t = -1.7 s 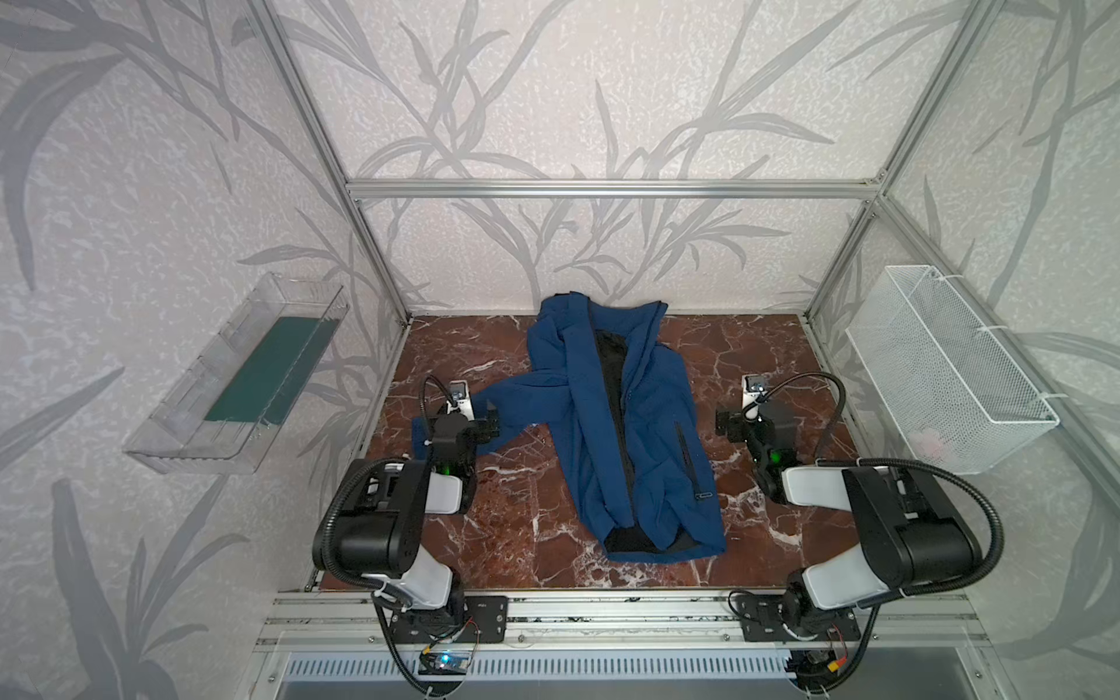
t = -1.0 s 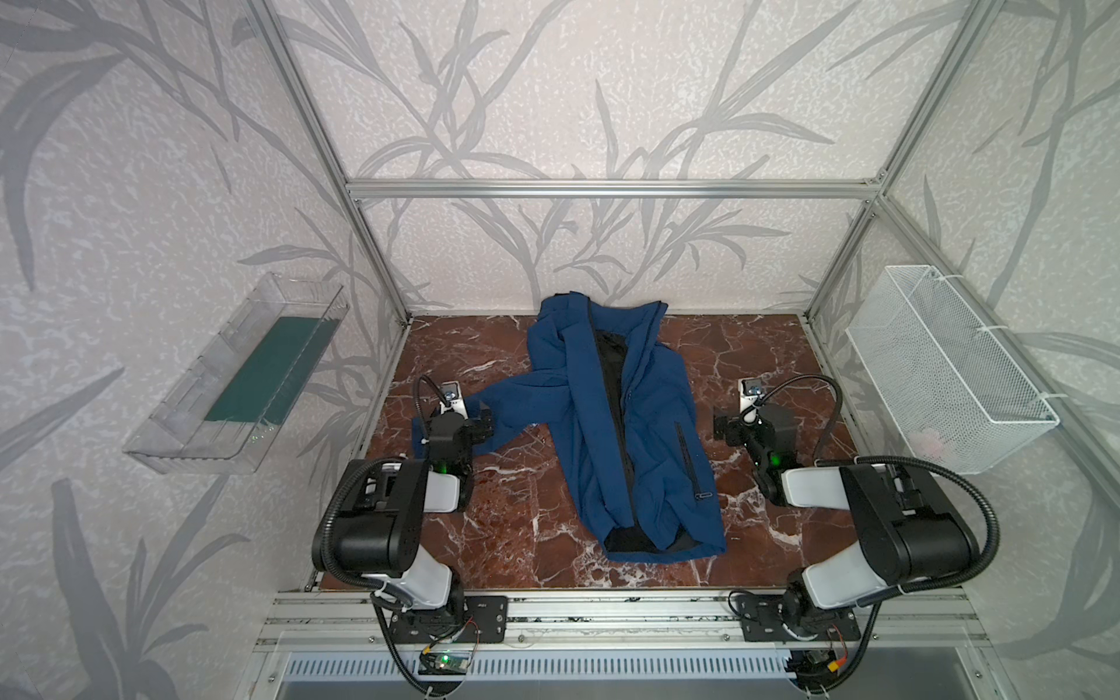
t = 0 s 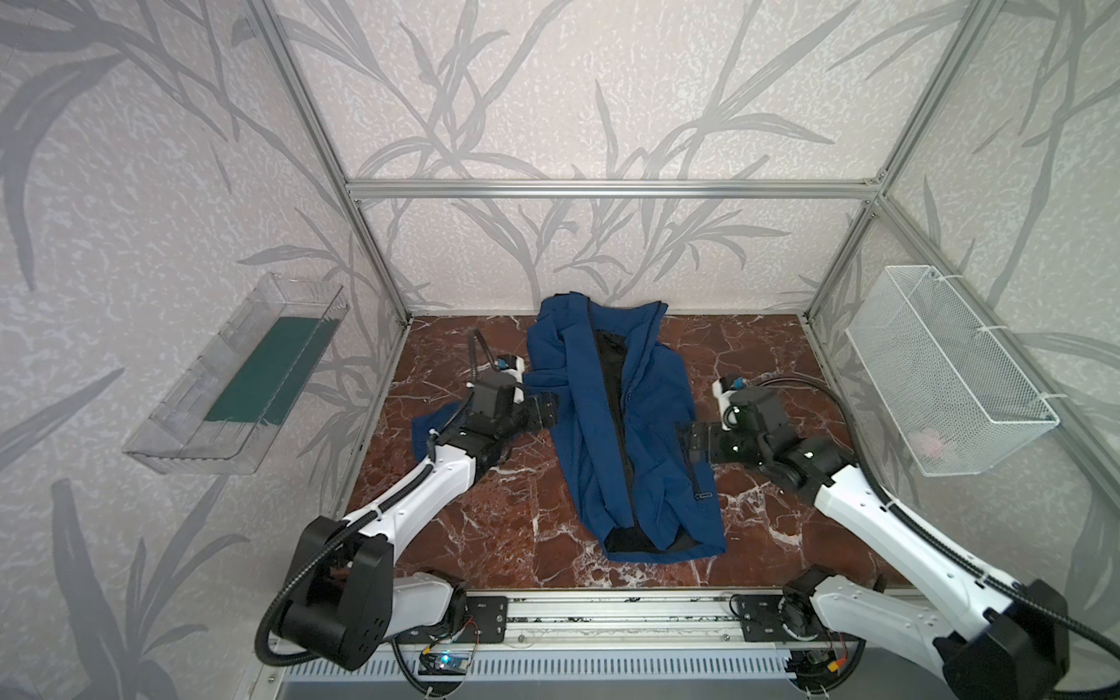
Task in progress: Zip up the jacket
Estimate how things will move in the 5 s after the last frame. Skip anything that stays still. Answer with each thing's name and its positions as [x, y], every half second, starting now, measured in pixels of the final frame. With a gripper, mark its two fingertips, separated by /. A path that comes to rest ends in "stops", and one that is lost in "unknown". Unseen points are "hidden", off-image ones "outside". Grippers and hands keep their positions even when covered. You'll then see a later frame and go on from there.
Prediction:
left gripper: [555, 397]/[555, 420] [585, 432]/[585, 453] [594, 442]/[595, 462] [591, 439]/[592, 460] [590, 434]/[593, 454] [583, 423]/[585, 440] [592, 425]/[593, 439] [592, 432]/[595, 443] [584, 439]/[589, 448] [596, 441]/[601, 449] [615, 442]/[620, 450]
right gripper: [686, 429]/[686, 455] [657, 469]/[658, 491] [638, 488]/[640, 508] [632, 490]/[634, 508] [627, 488]/[628, 503] [598, 464]/[600, 473] [590, 446]/[592, 453] [585, 436]/[587, 442] [580, 431]/[582, 437] [598, 439]/[599, 444] [620, 445]/[620, 452]

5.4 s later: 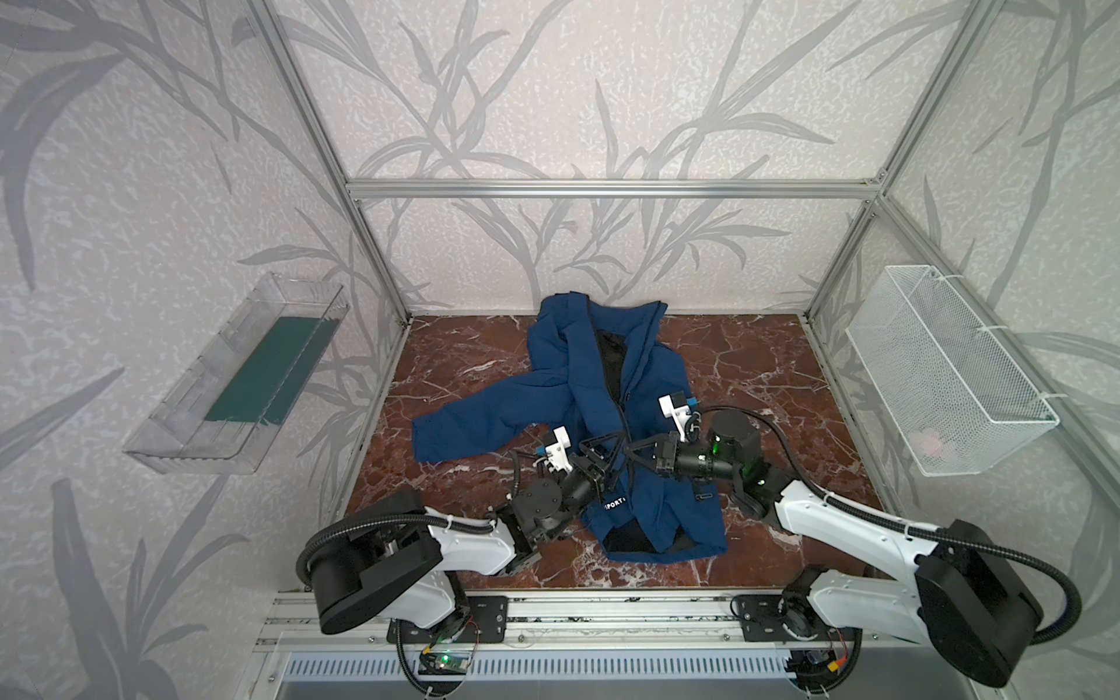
left gripper: [616, 437]/[621, 446] [607, 439]/[611, 446] [597, 446]/[601, 452] [593, 448]/[596, 453] [590, 448]/[593, 454] [589, 450]/[593, 455] [585, 451]/[589, 456] [580, 456]/[583, 461] [564, 459]/[568, 464] stops
right gripper: [628, 446]/[628, 453] [625, 446]/[625, 452] [623, 445]/[623, 450] [614, 437]/[614, 442] [605, 436]/[605, 442] [601, 440]/[601, 445] [594, 442]/[594, 447] [589, 447]/[590, 453] [608, 458]/[611, 471] [644, 507]/[652, 524] [651, 541]/[663, 560]

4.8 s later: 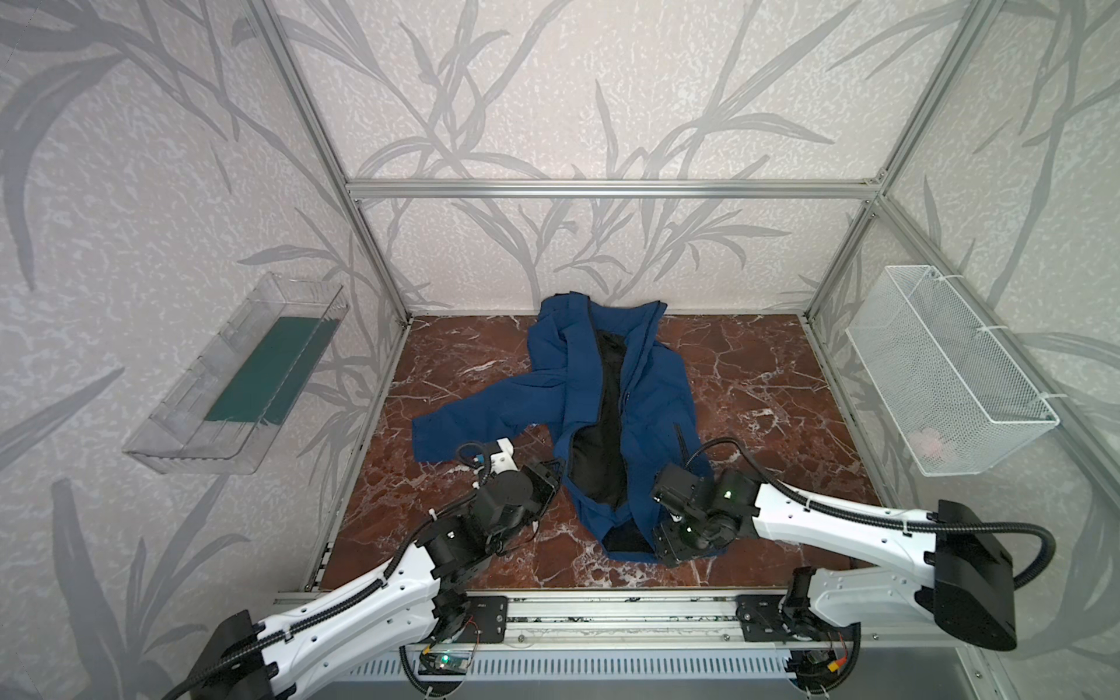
blue jacket: [602, 425] [602, 425] [600, 425] [600, 425] [601, 425] [600, 424] [589, 421] [578, 417] [572, 415] stops
left gripper: [558, 459]/[562, 464] [556, 460]/[559, 465] [549, 466]/[553, 471] [550, 464]/[554, 470] [556, 455]/[560, 460] [575, 428]/[579, 433] [588, 376]/[592, 381] [587, 339]/[592, 343] [590, 330]/[595, 335] [590, 318]/[596, 324] [595, 313]/[600, 318]
right gripper: [658, 544]/[670, 562] [640, 536]/[653, 556] [632, 532]/[647, 555] [633, 530]/[648, 552] [641, 527]/[652, 543] [629, 504]/[635, 512] [609, 440]/[609, 447] [620, 393]/[618, 399] [629, 357]/[627, 362] [629, 344]/[627, 349] [621, 345]/[619, 350]

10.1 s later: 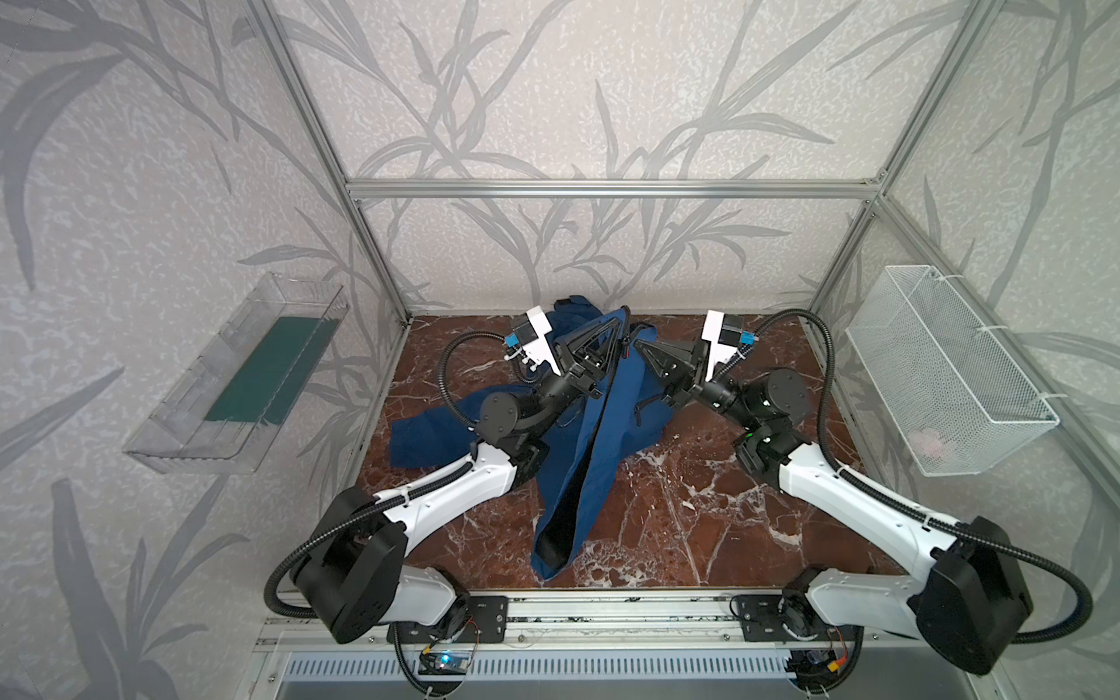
left gripper: [619, 317]/[623, 322] [615, 326]/[620, 331] [614, 330]/[619, 336] [616, 331]/[621, 336] [616, 332]/[621, 337] [620, 338]/[625, 344] [633, 353]/[636, 359] [640, 362]/[644, 367] stops
right gripper: [635, 338]/[633, 343] [634, 335]/[630, 340] [632, 339]/[630, 344] [630, 343]/[627, 348] [630, 340]/[627, 346] [634, 342]/[630, 347] [646, 357]/[643, 362] [656, 367]/[653, 374] [671, 371]/[671, 382] [655, 384]/[658, 398] [638, 382]/[640, 394]

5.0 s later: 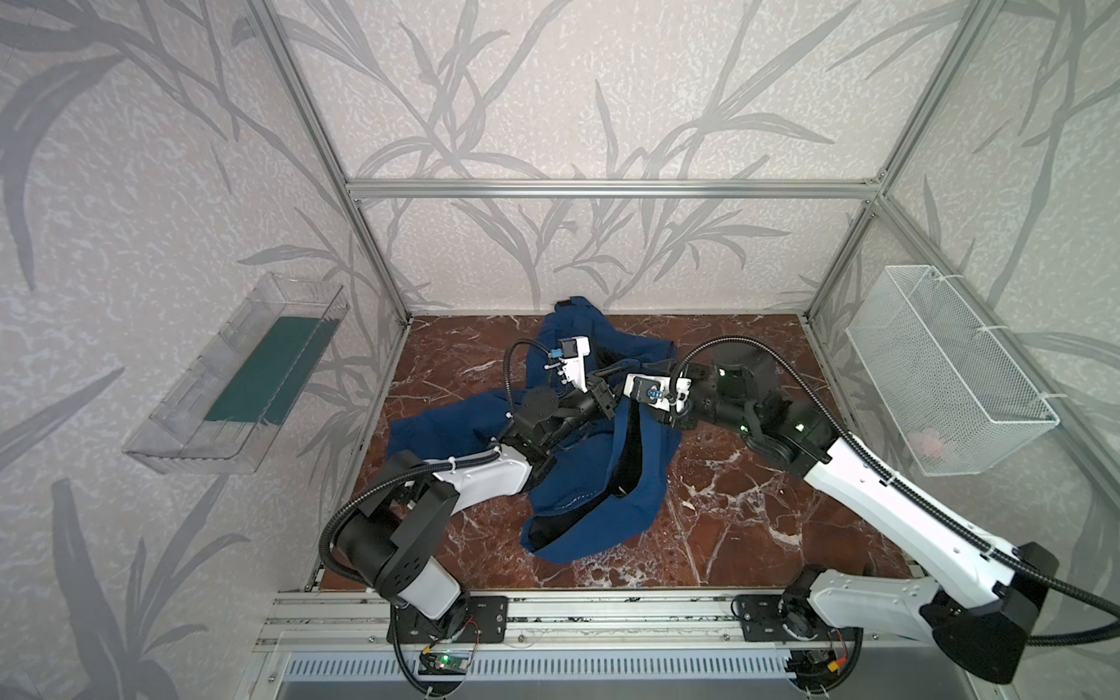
blue jacket: [577, 432] [577, 432] [577, 432] [577, 432] [577, 432] [577, 432] [577, 432] [576, 432] [577, 431] [579, 417] [581, 395]
left gripper: [633, 364]/[637, 369] [630, 364]/[633, 369] [626, 364]/[630, 369] [625, 364]/[628, 369] [626, 364]/[629, 369] [628, 366]/[631, 371] [630, 369]/[633, 374] [619, 373]/[620, 379] [593, 392]/[595, 399] [528, 373]/[528, 380] [484, 345]/[484, 352]
right gripper: [637, 381]/[639, 394] [630, 374]/[632, 385] [628, 373]/[629, 383] [627, 372]/[629, 381] [631, 370]/[632, 378] [635, 370]/[635, 377] [639, 373]/[639, 378] [631, 371]/[631, 376] [632, 361]/[630, 366] [653, 315]/[651, 320] [695, 311]/[694, 317]

